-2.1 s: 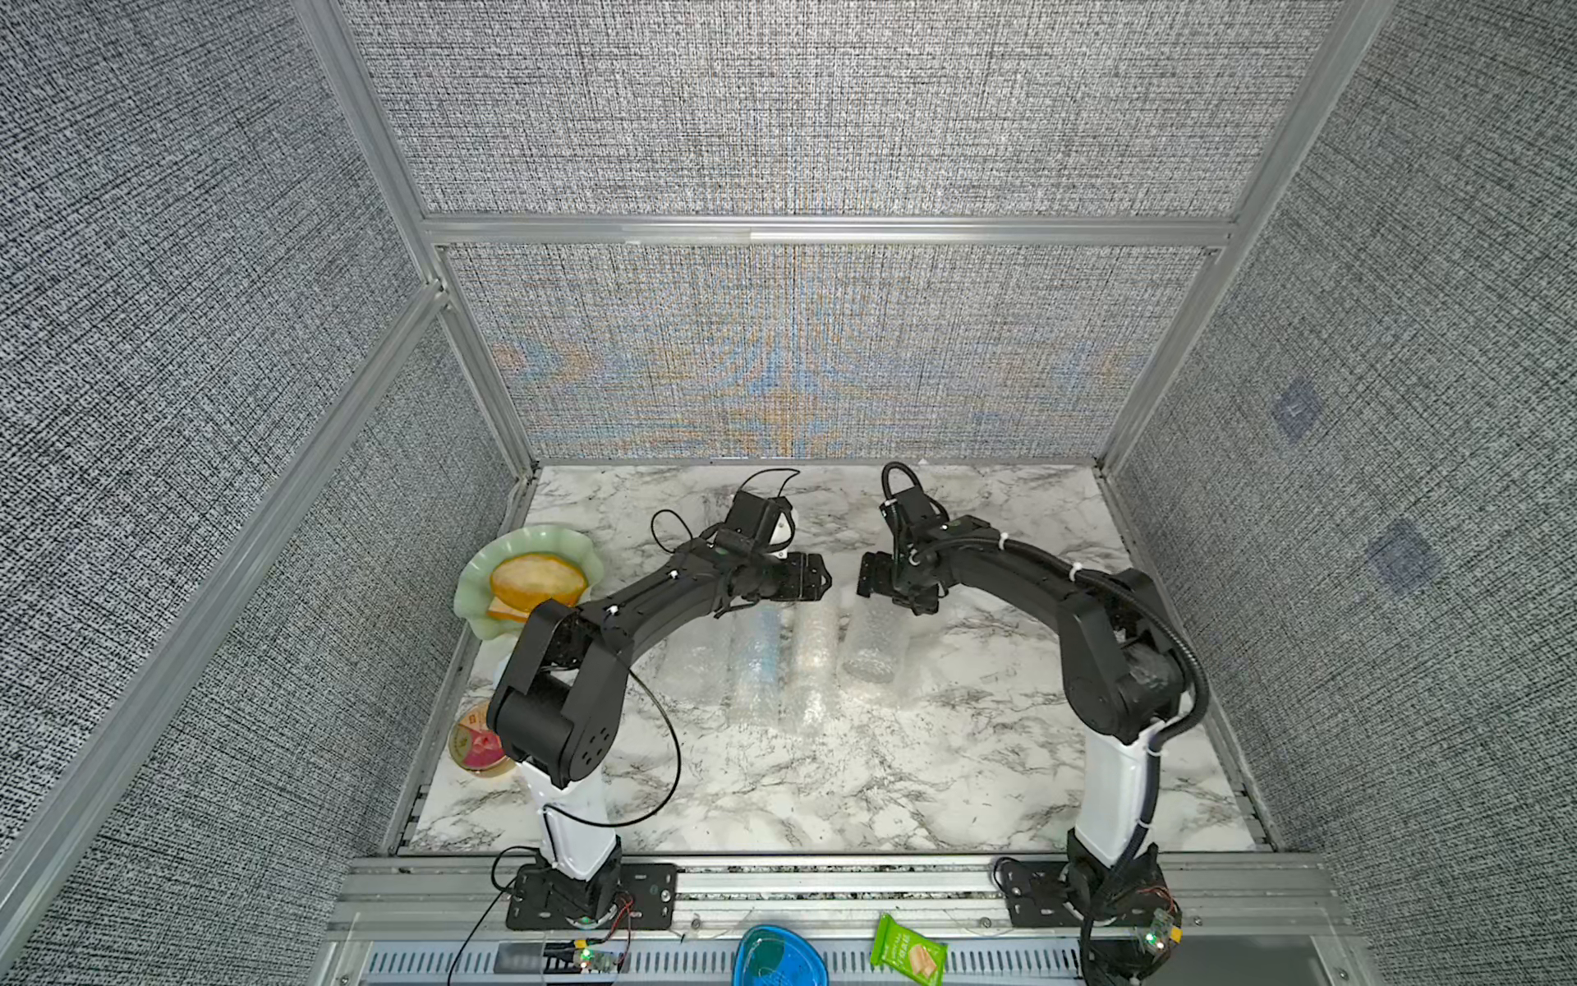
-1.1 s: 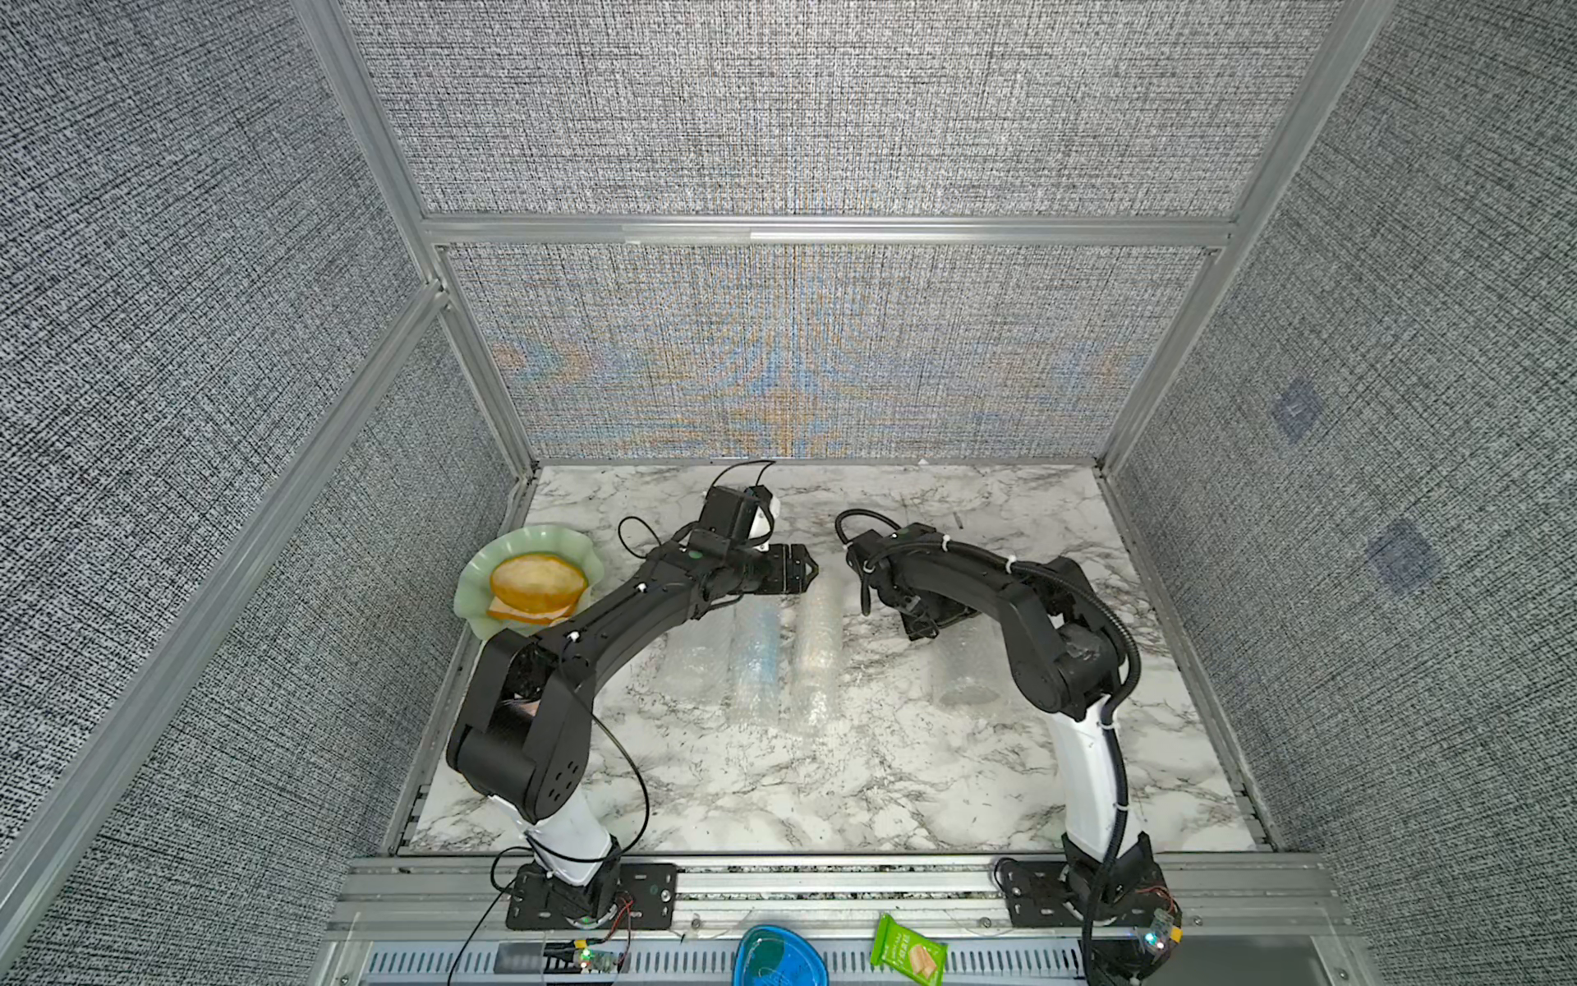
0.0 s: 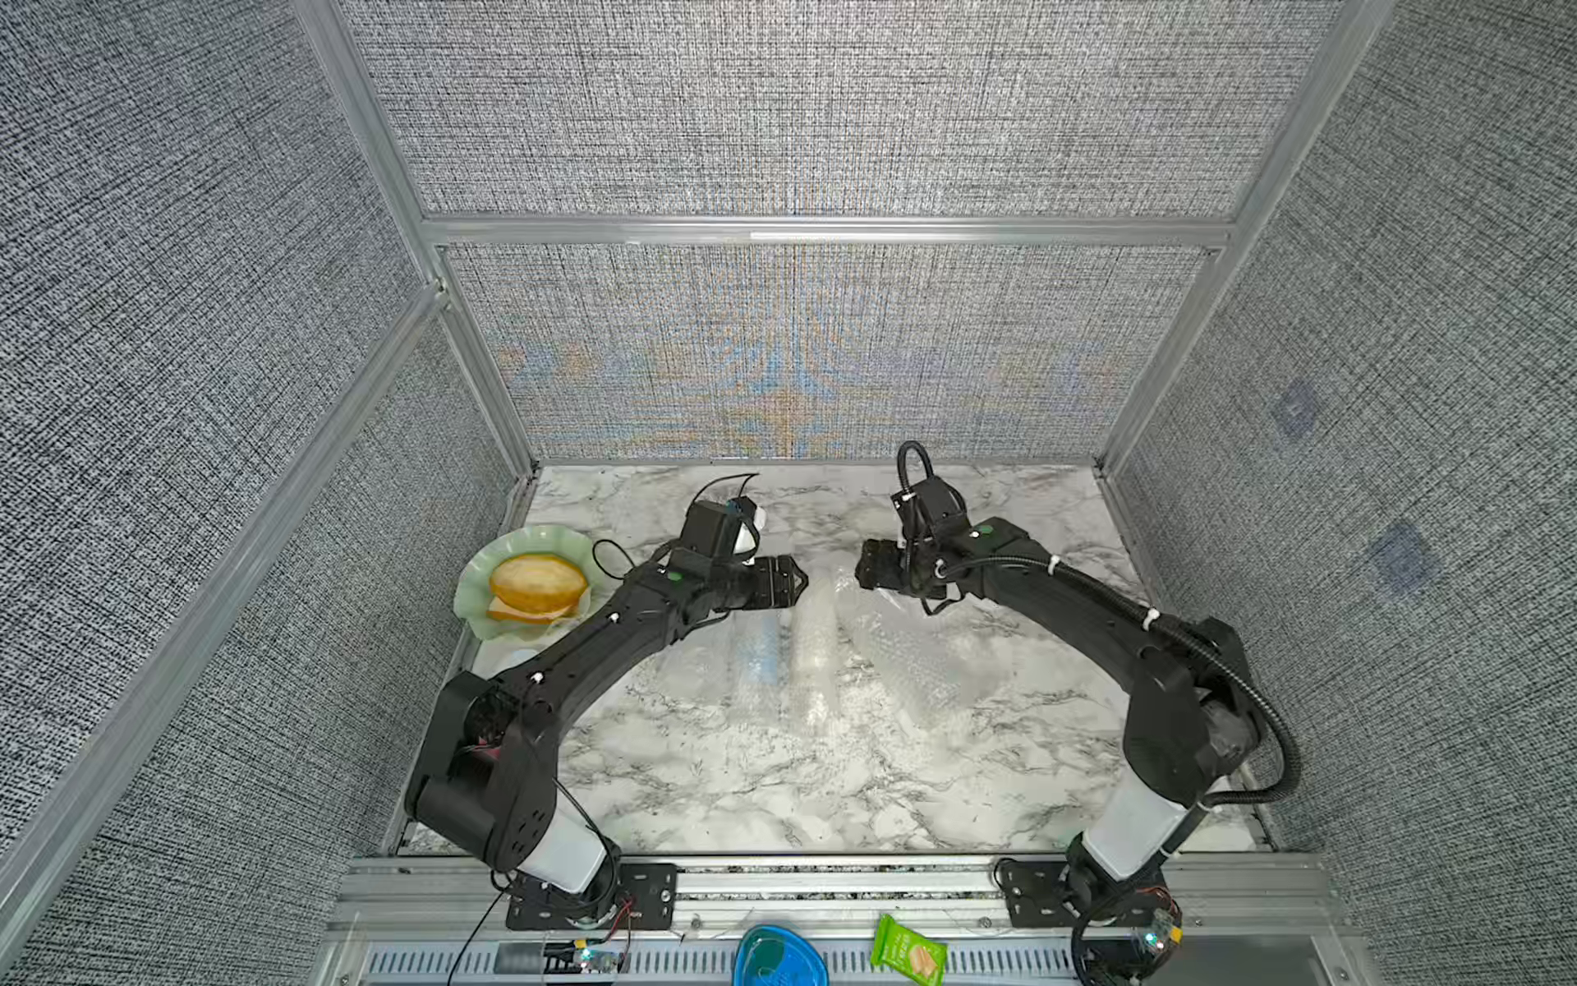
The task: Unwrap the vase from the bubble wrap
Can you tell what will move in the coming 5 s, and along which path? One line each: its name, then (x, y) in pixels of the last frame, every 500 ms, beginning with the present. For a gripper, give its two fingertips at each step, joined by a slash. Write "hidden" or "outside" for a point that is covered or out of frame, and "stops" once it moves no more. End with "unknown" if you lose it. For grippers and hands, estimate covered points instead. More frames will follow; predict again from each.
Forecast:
clear glass vase: (904, 651) (905, 651) (911, 653) (936, 652) (977, 650) (969, 646) (966, 645) (979, 641) stops
bubble wrap sheet: (917, 648) (917, 649) (920, 651) (930, 649) (944, 646) (944, 644) (939, 645) (938, 637) (936, 627) stops
right gripper: (857, 582)/(860, 567) (888, 628)/(885, 611) (881, 657)/(876, 639) (903, 657)/(904, 643) (934, 646)/(950, 640) (899, 632)/(905, 618) (861, 603)/(861, 587) (899, 593)/(898, 577) (938, 594)/(936, 576) stops

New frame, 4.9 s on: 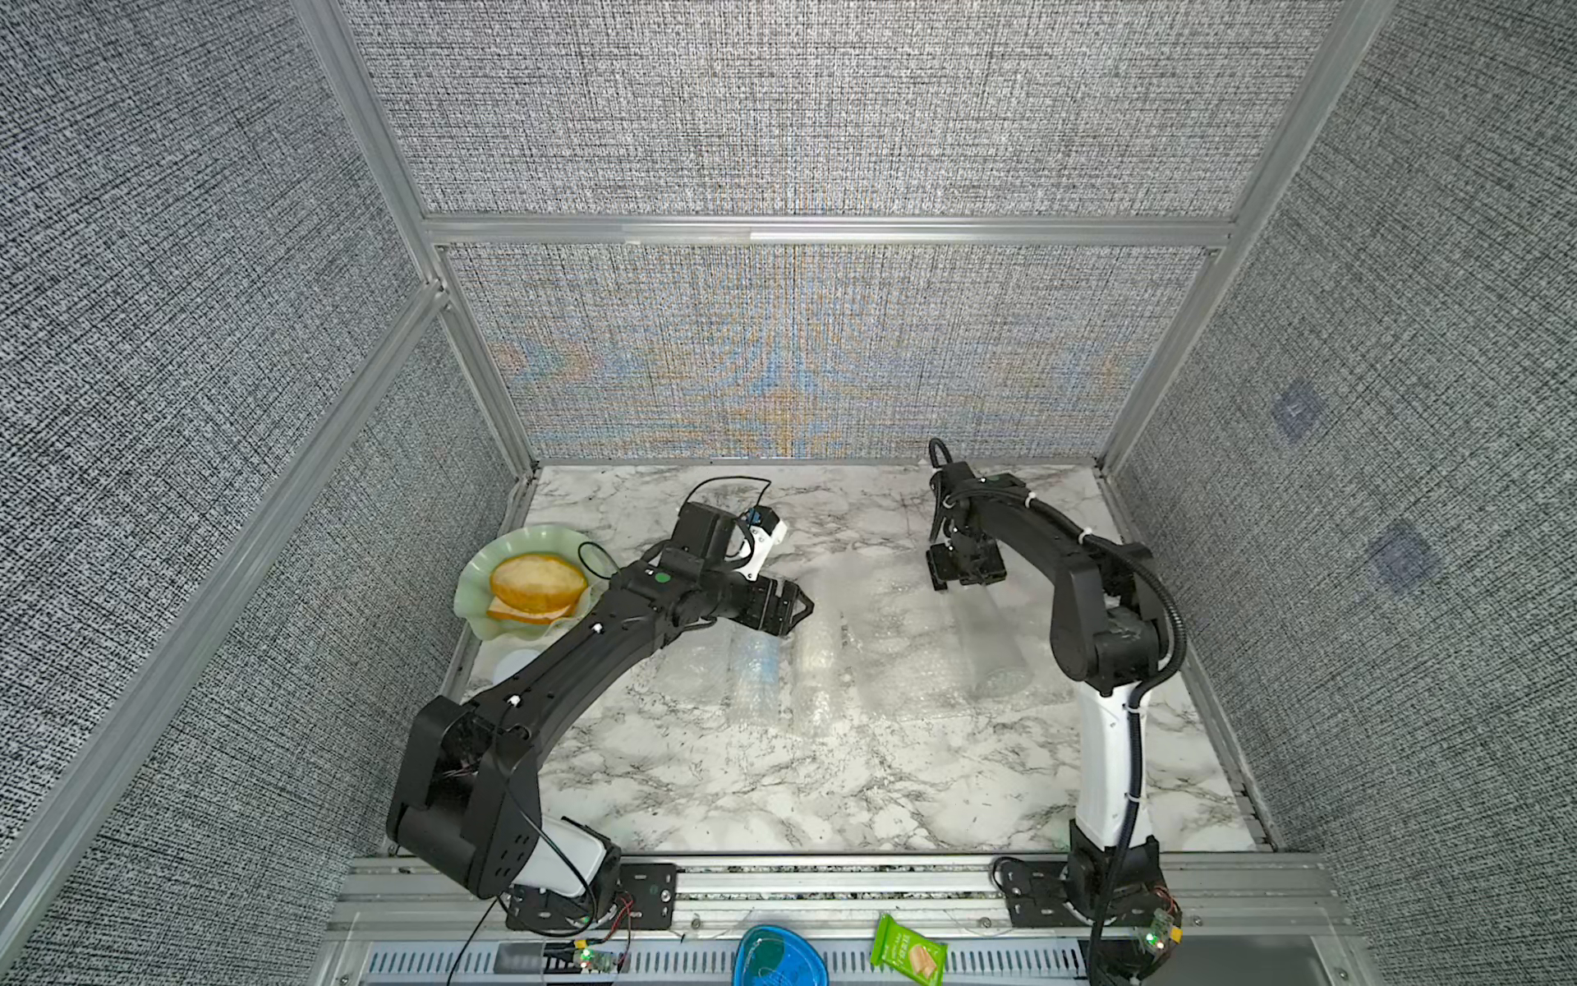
clear glass vase: (983, 634) (981, 631) (981, 629) (991, 648) (987, 658) (978, 664) stops
right gripper: (936, 589)/(931, 572) (939, 579)/(934, 562) (944, 572)/(939, 555) (966, 614)/(961, 582) (973, 648)/(964, 607) (972, 669)/(960, 625) (964, 681)/(953, 640) (959, 691)/(950, 651) (959, 695)/(953, 651) (962, 683)/(956, 637) (967, 676)/(955, 630)

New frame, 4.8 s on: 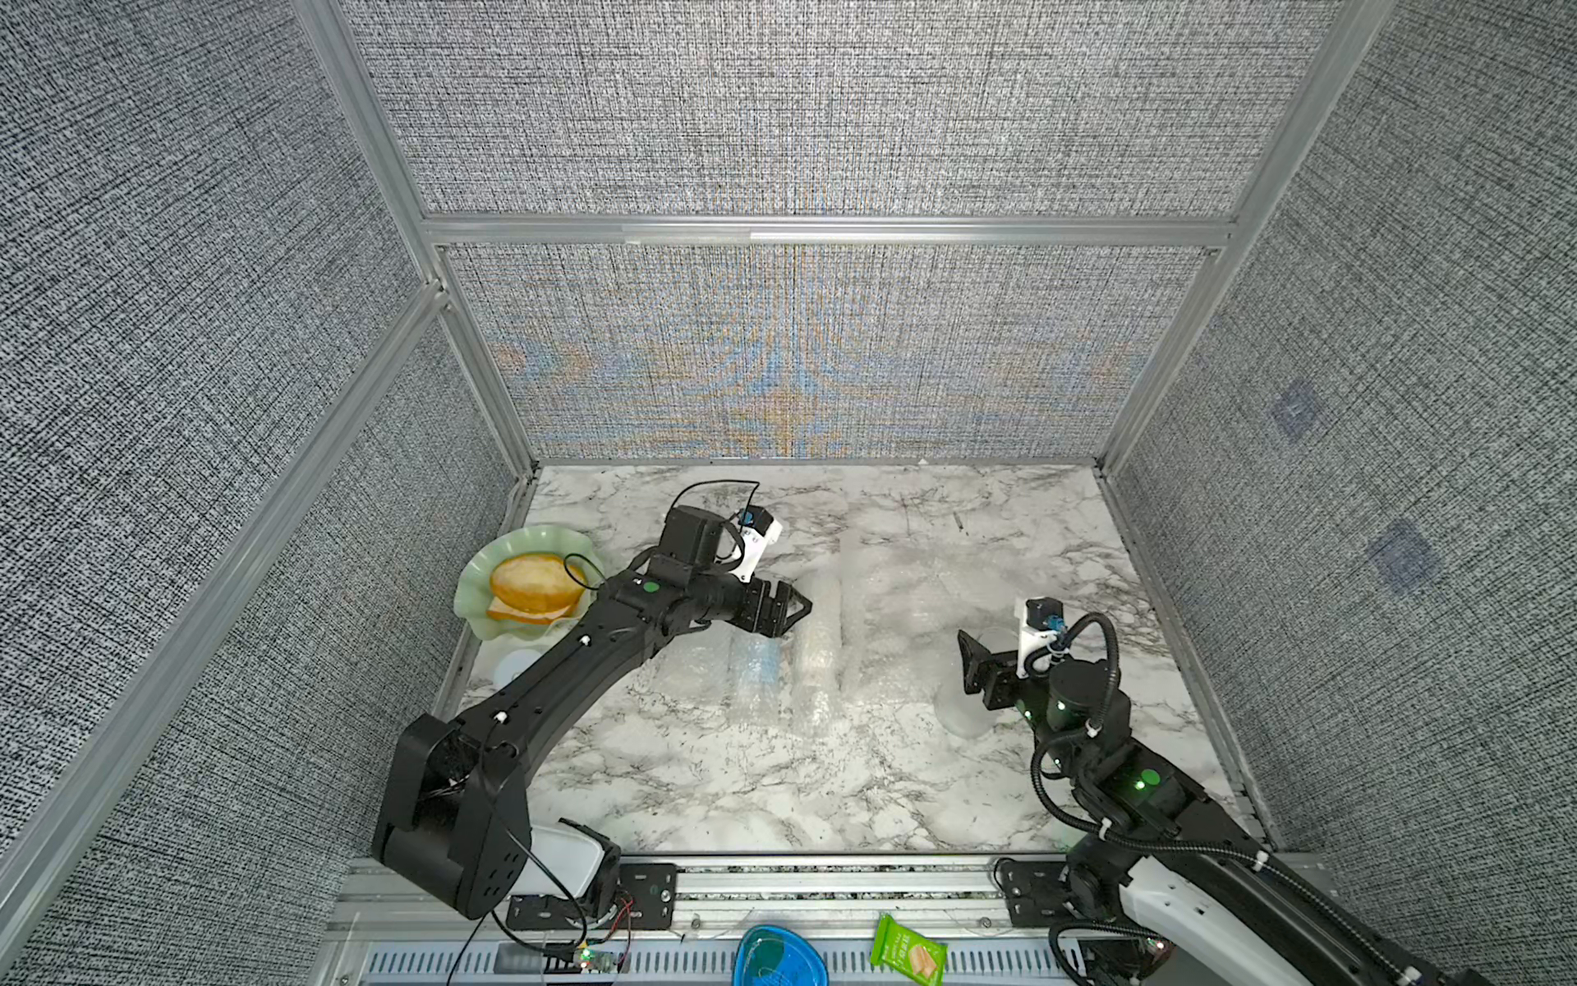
clear glass vase: (976, 673) (966, 668) (978, 637) (998, 582) (1023, 514) (982, 477) (953, 466) stops
left gripper: (806, 611)/(811, 599) (808, 614)/(813, 601) (808, 614)/(813, 601) (810, 614)/(815, 601) (811, 616)/(816, 603) (784, 600)/(789, 587) (762, 586)/(766, 574) (747, 577)/(749, 564) (739, 575)/(740, 563) (718, 569)/(717, 556) (678, 557)/(674, 543)
right gripper: (968, 678)/(959, 631) (966, 673)/(949, 629) (964, 634)/(949, 587) (967, 575)/(959, 532) (994, 511)/(994, 473) (968, 460)/(970, 426) (940, 443)/(942, 412) (922, 446)/(924, 417) (891, 480)/(892, 446) (850, 532)/(850, 498) (795, 610)/(795, 584)

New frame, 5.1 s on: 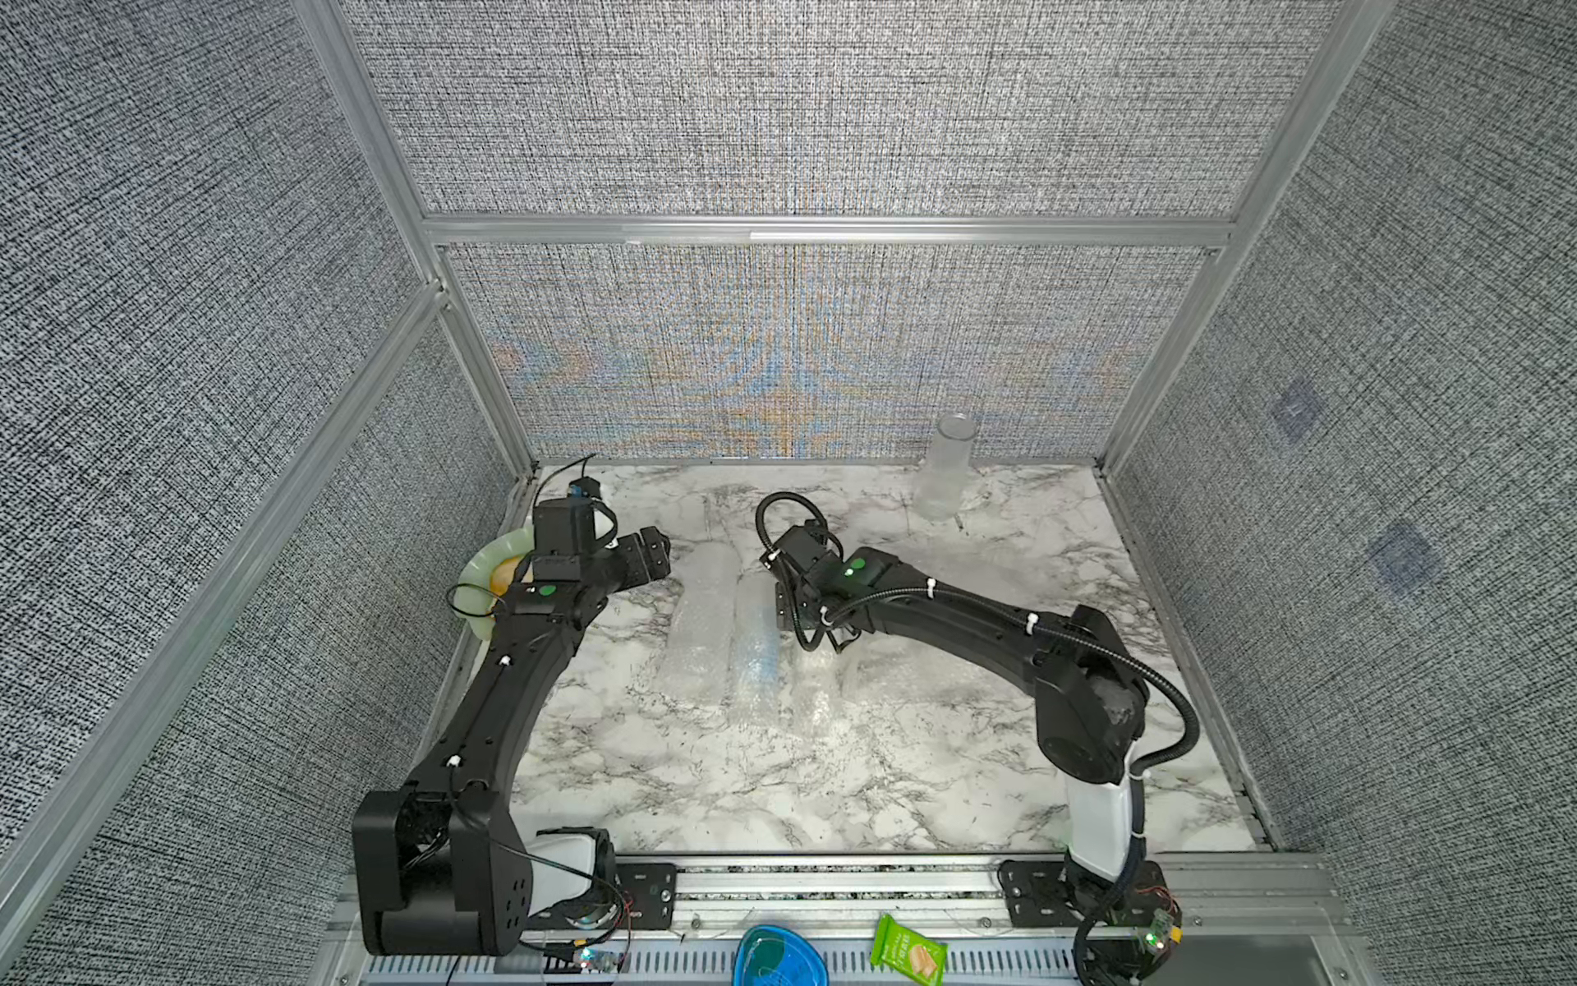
white ribbed vase: (816, 648) (816, 648) (816, 648) (820, 644) (838, 632) (933, 662) (968, 676) (967, 676) (948, 661) (912, 652) (895, 652)
bubble wrap sheet: (816, 653) (816, 653) (816, 652) (820, 647) (838, 634) (933, 665) (968, 679) (967, 679) (948, 663) (912, 654) (895, 655)
left gripper: (670, 555)/(665, 540) (668, 552)/(663, 537) (671, 552)/(666, 537) (672, 552)/(667, 537) (681, 558)/(676, 543) (769, 585)/(768, 572) (834, 607)/(834, 593) (842, 622)/(842, 607) (829, 638)/(830, 623) (822, 635)/(824, 621) (823, 621)/(825, 606)
right gripper: (784, 626)/(784, 601) (784, 653)/(779, 631) (788, 644)/(808, 641) (788, 621)/(792, 602) (808, 600)/(806, 580) (912, 630)/(911, 612) (948, 640)/(946, 625) (944, 639)/(943, 624) (918, 627)/(920, 614) (883, 626)/(885, 610) (872, 632)/(872, 614)

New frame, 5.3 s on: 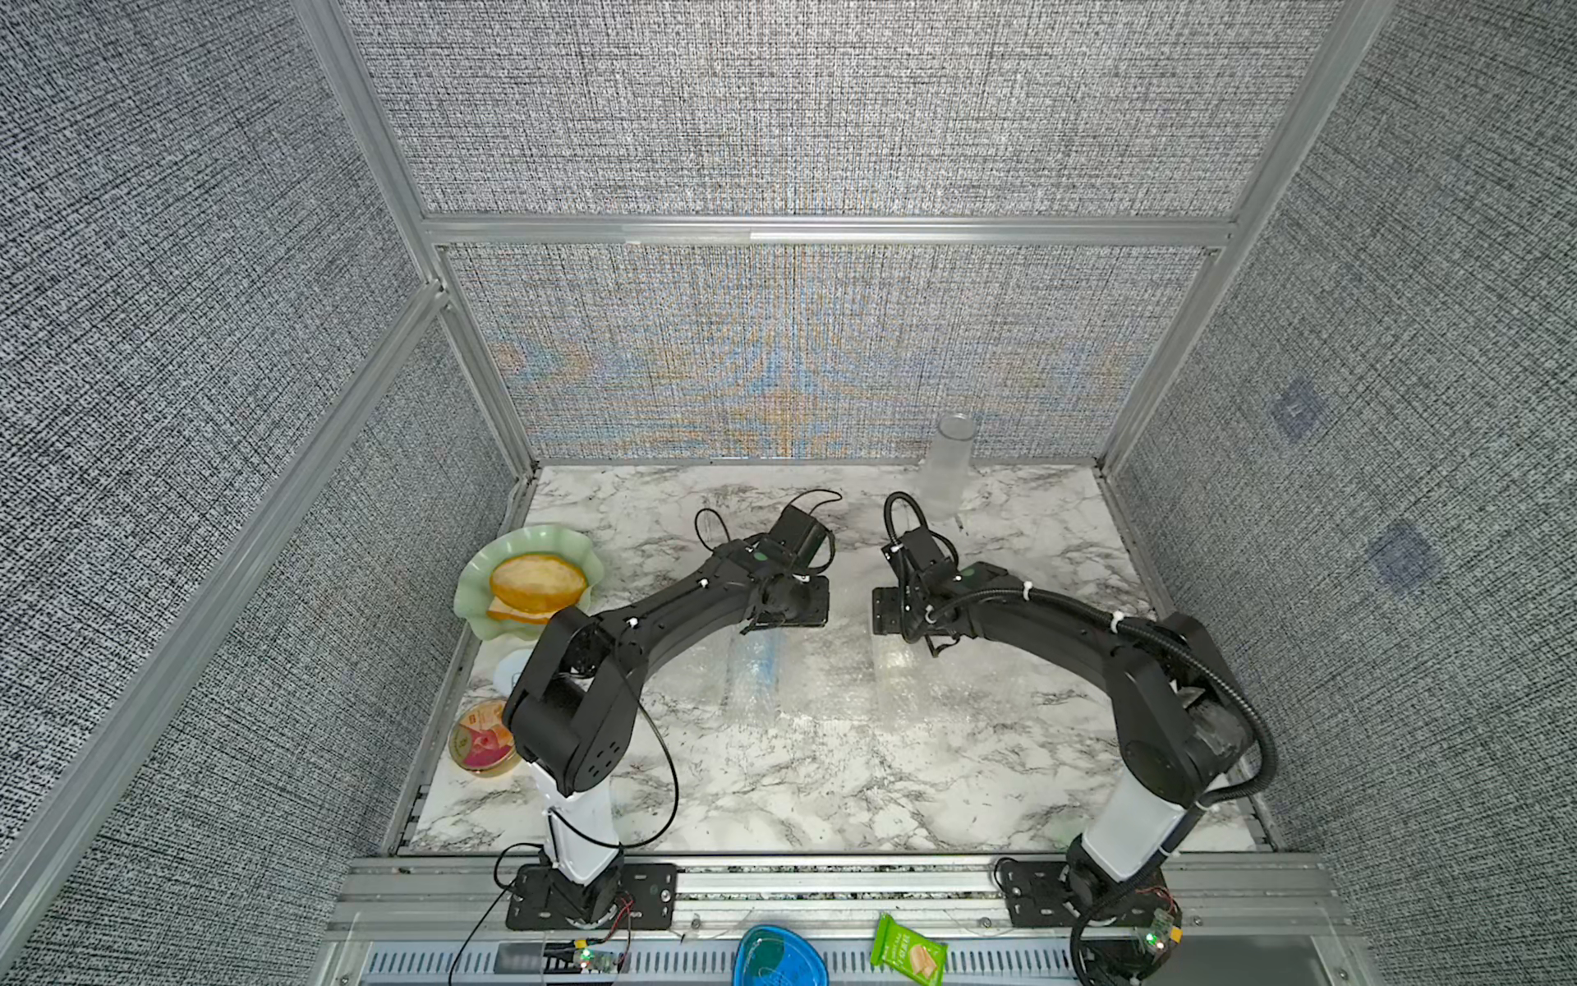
left gripper: (823, 616)/(825, 601) (828, 616)/(830, 601) (848, 608)/(847, 595) (853, 610)/(852, 598) (841, 607)/(839, 595) (841, 606)/(838, 594) (850, 604)/(847, 592) (859, 603)/(856, 591) (854, 605)/(853, 592) (853, 604)/(853, 592) (874, 594)/(872, 582)
right gripper: (875, 629)/(875, 611) (897, 624)/(899, 606) (913, 632)/(914, 615) (901, 637)/(901, 620) (889, 648)/(893, 633) (903, 642)/(903, 628) (901, 639)/(901, 625) (877, 645)/(880, 633) (875, 643)/(877, 631) (895, 627)/(895, 613) (937, 651)/(933, 627)

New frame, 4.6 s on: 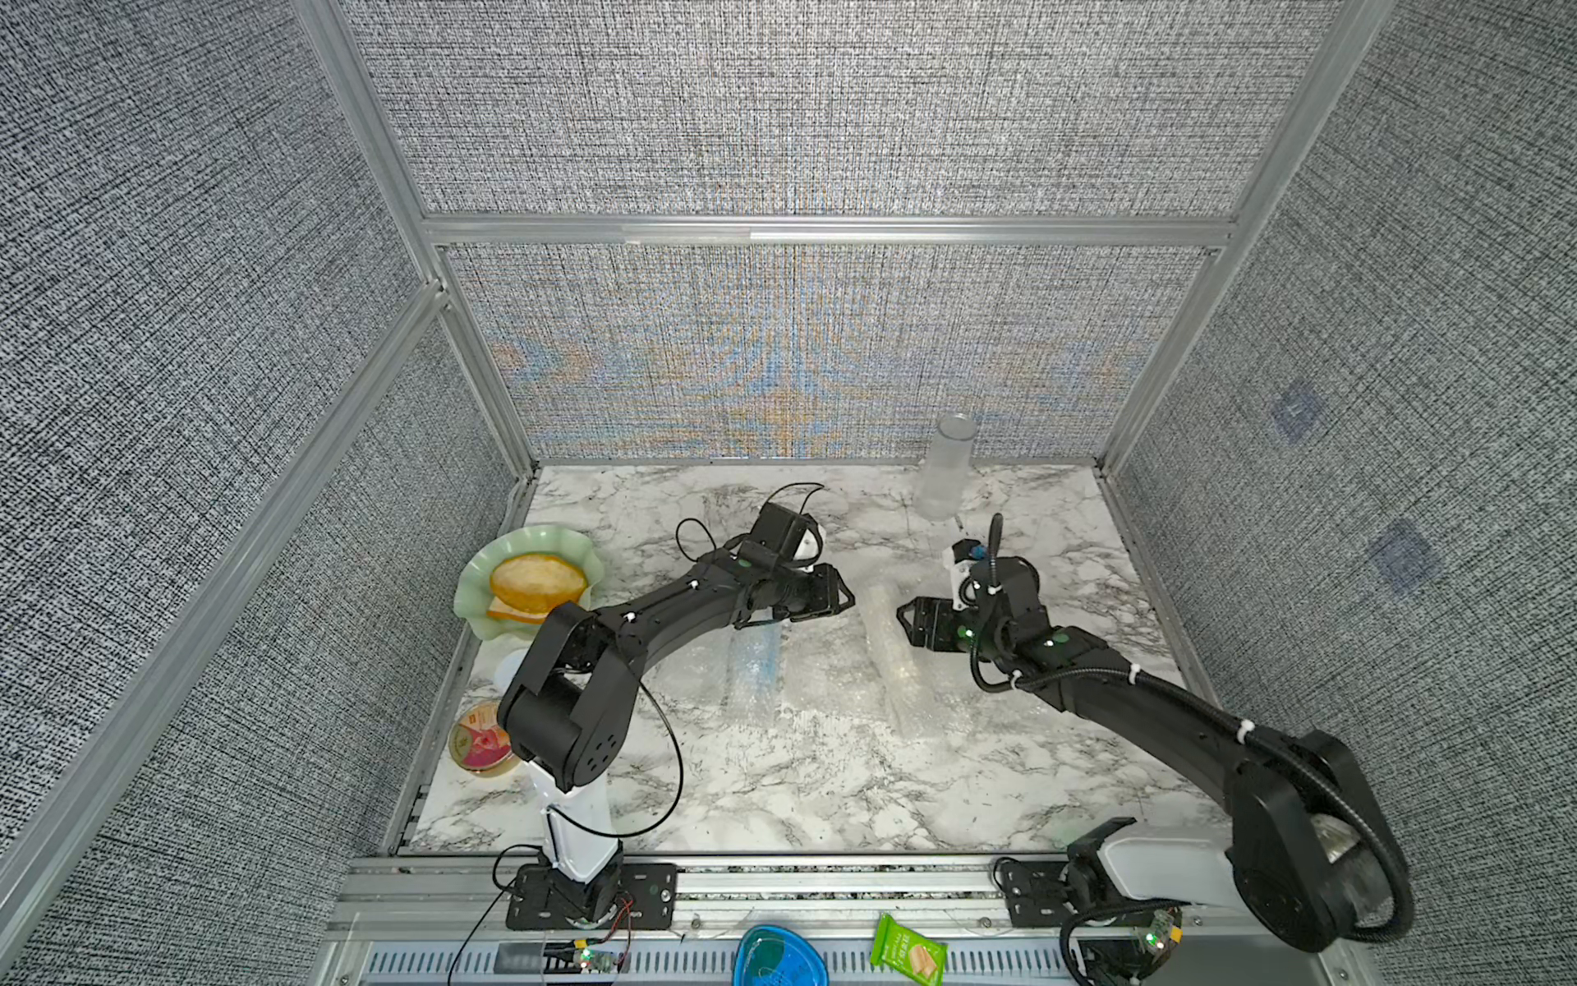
white ribbed vase: (894, 656) (897, 656) (897, 656) (897, 656) (899, 658) (902, 661) (912, 661) (931, 656) stops
bubble wrap sheet: (897, 661) (899, 661) (899, 661) (900, 661) (902, 663) (904, 663) (914, 663) (934, 658) stops
left gripper: (853, 604)/(853, 592) (880, 592)/(877, 579) (900, 605)/(908, 592) (915, 619)/(931, 604) (925, 631)/(944, 616) (919, 636)/(941, 624) (924, 619)/(944, 609) (899, 619)/(914, 606) (870, 629)/(882, 616) (847, 636)/(859, 628) (832, 636)/(844, 629)
right gripper: (899, 624)/(899, 609) (946, 658)/(941, 631) (972, 667)/(963, 640) (989, 673)/(976, 646) (990, 673)/(976, 646) (991, 670)/(976, 643) (993, 666)/(981, 638) (986, 661)/(976, 634) (966, 651)/(959, 631) (924, 621)/(924, 606) (907, 619)/(904, 602)

